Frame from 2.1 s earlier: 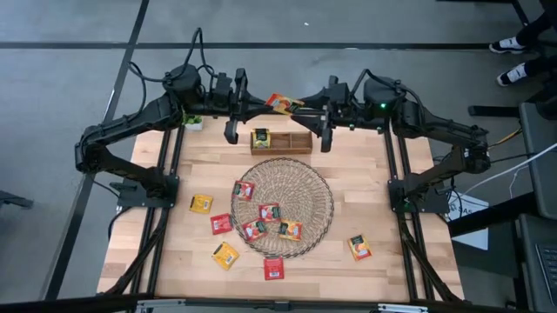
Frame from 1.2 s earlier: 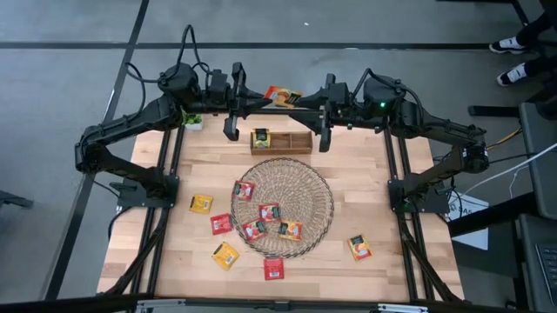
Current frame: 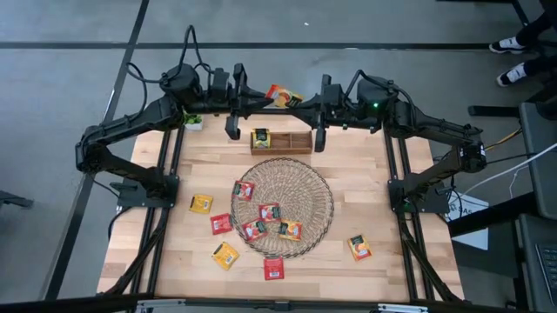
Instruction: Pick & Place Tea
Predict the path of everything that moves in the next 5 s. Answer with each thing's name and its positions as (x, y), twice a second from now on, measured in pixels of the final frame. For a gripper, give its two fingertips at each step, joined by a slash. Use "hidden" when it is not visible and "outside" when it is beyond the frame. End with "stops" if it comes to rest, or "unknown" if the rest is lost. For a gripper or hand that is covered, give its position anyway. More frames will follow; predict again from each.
orange tea packet: (284, 98) (287, 101) (279, 105) (280, 111) (280, 117) (280, 122) (279, 125) (278, 127) (282, 123) (290, 115) (291, 116)
robot's left gripper: (273, 97)/(273, 99) (256, 82)/(256, 91) (254, 83)/(254, 93) (257, 96)/(259, 104) (273, 114)/(275, 122) (274, 111)/(277, 119) (278, 117)/(280, 124) (279, 123)/(279, 123) (281, 115)/(281, 115) (289, 110)/(289, 110) (289, 113)/(289, 113)
robot's right gripper: (285, 110)/(285, 110) (292, 108)/(292, 108) (287, 112)/(287, 112) (288, 121)/(288, 121) (288, 125)/(289, 125) (288, 129)/(288, 129) (288, 130)/(288, 130) (288, 130)/(288, 129) (297, 119)/(297, 115) (301, 102)/(302, 94) (301, 112)/(301, 102)

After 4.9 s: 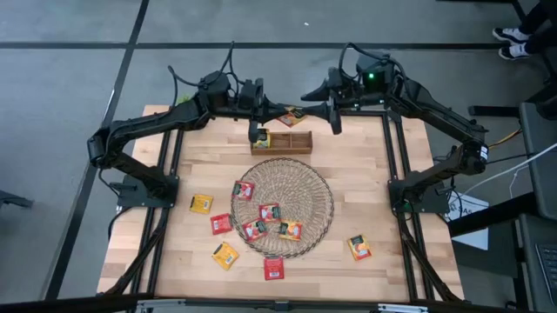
orange tea packet: (292, 116) (291, 116) (290, 117) (292, 118) (288, 122) (283, 129) (283, 133) (282, 134) (281, 135) stops
robot's left gripper: (289, 113)/(289, 113) (289, 113)/(289, 113) (288, 115)/(288, 115) (288, 113)/(288, 113) (272, 109)/(272, 117) (260, 108)/(261, 116) stops
robot's right gripper: (301, 110)/(301, 100) (298, 117)/(299, 108) (294, 120)/(294, 111) (295, 116)/(295, 116) (290, 118)/(290, 118) (285, 129)/(285, 129) (284, 133)/(284, 133) (283, 131)/(283, 131) (282, 131)/(282, 131) (281, 133)/(281, 133) (281, 136)/(281, 136)

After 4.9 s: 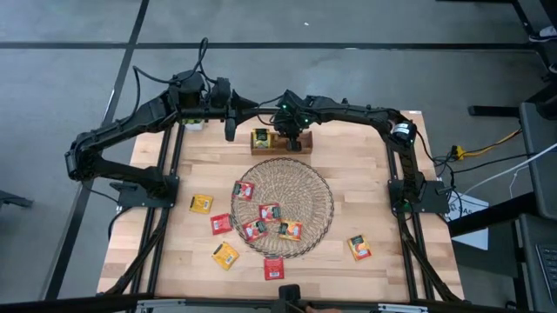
robot's left gripper: (258, 106)/(260, 112) (258, 106)/(260, 112) (258, 106)/(260, 112) (255, 114)/(256, 121) (254, 125)/(254, 132) (255, 132)/(255, 140) (256, 138)/(255, 145) (256, 139)/(255, 146) (256, 138)/(255, 146) stops
robot's right gripper: (282, 136)/(282, 136) (282, 134)/(282, 130) (283, 123)/(284, 119) (289, 157)/(289, 153) (295, 185)/(295, 180) (306, 192)/(308, 187) (335, 232)/(337, 228) (358, 249)/(366, 244) (359, 246)/(370, 237) stops

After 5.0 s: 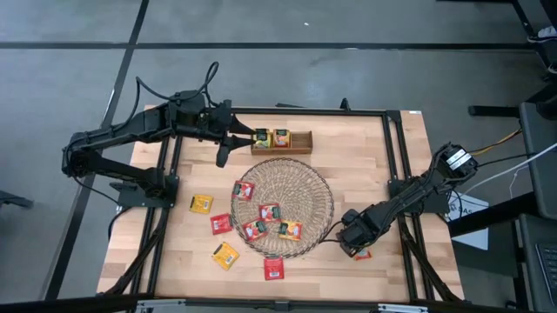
orange tea packet: (360, 249) (362, 247) hidden hidden (298, 143) (288, 140) (287, 139) (286, 138) (285, 137) stops
robot's left gripper: (256, 134)/(256, 142) (257, 132)/(257, 140) (258, 131)/(258, 139) (259, 135)/(260, 142) (271, 135)/(272, 143) (276, 130)/(277, 139) (278, 126)/(281, 137) (281, 126)/(284, 137) (280, 122)/(284, 133) (281, 118)/(285, 128) (284, 125)/(284, 126)
robot's right gripper: (357, 244)/(367, 236) (362, 241)/(362, 240) (348, 221)/(348, 221) (318, 165)/(318, 165) (298, 137)/(298, 137) (292, 129)/(292, 129) (289, 125)/(289, 125) stops

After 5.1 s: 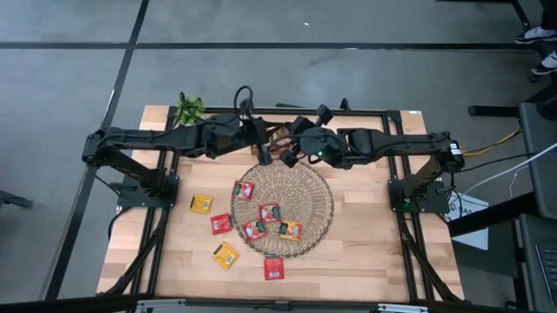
orange tea packet: (281, 136) (280, 123) (279, 113) (281, 120) (284, 126) (285, 131) (283, 133) (282, 135) stops
robot's left gripper: (283, 124)/(283, 124) (280, 115)/(280, 115) (275, 105)/(275, 105) (288, 117)/(288, 117) (288, 120)/(288, 120) (281, 126)/(281, 126) (281, 127)/(281, 127) (281, 128)/(281, 128) (280, 131)/(280, 131) (280, 129)/(281, 131) (282, 127)/(283, 131)
robot's right gripper: (285, 126)/(287, 124) (290, 116)/(298, 106) (306, 114)/(315, 103) (308, 117)/(316, 106) (308, 117)/(317, 106) (309, 117)/(317, 107) (309, 118)/(317, 107) (309, 118)/(317, 107) (308, 118)/(317, 107) (309, 118)/(317, 107) (305, 129)/(312, 118)

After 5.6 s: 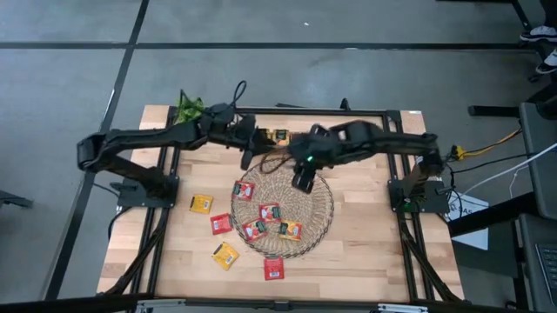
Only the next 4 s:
robot's left gripper: (276, 145)/(276, 150) (266, 160)/(266, 165) (262, 163)/(262, 168) (255, 154)/(255, 159) (254, 151)/(255, 156) (254, 145)/(254, 151) (253, 138)/(254, 143) (252, 133)/(253, 138) (252, 132)/(253, 137)
robot's right gripper: (292, 168)/(297, 157) (290, 202)/(294, 191) (295, 212)/(300, 202) (301, 225)/(307, 217) (300, 228)/(308, 222) (296, 228)/(304, 222) (297, 230)/(304, 223) (301, 226)/(303, 224) (299, 222)/(299, 222)

